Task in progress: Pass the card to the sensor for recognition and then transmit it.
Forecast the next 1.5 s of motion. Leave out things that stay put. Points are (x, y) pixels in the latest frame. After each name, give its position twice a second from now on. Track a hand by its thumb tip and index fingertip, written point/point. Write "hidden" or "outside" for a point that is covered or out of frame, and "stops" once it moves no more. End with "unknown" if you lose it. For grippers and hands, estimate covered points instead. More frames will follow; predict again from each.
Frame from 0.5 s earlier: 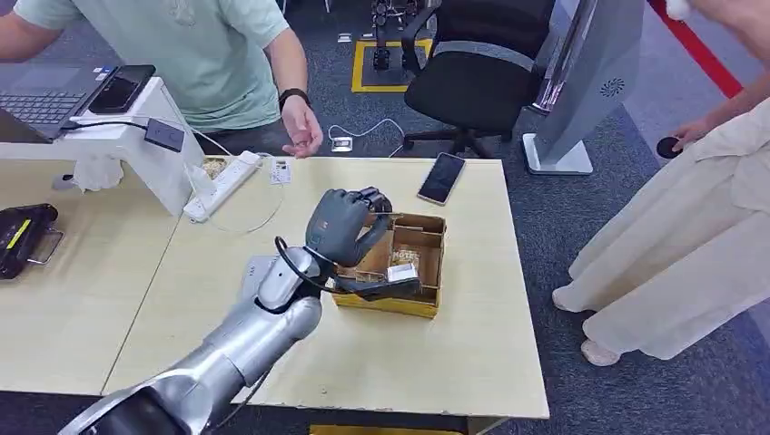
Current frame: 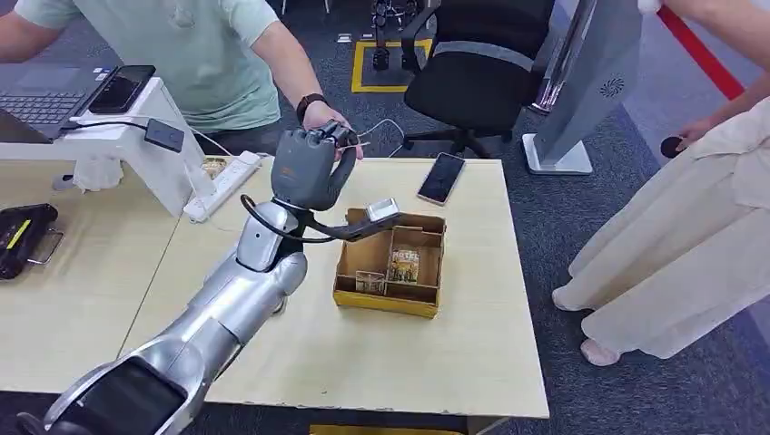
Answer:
thin card: (353, 145) (336, 130) (339, 140) (342, 149)
small white object: (648, 4) (636, 25) (646, 19) (654, 13)
gray robot hand: (351, 149)/(353, 137) (336, 135)/(334, 121) (335, 146)/(334, 133) (334, 155)/(333, 142)
seated person's hand with wristwatch: (343, 135)/(360, 157) (344, 125)/(345, 142) (343, 136)/(345, 150) (342, 144)/(344, 156)
standing person's left hand: outside (624, 11)/(622, 5) (644, 10)/(639, 3) (659, 10)/(652, 2)

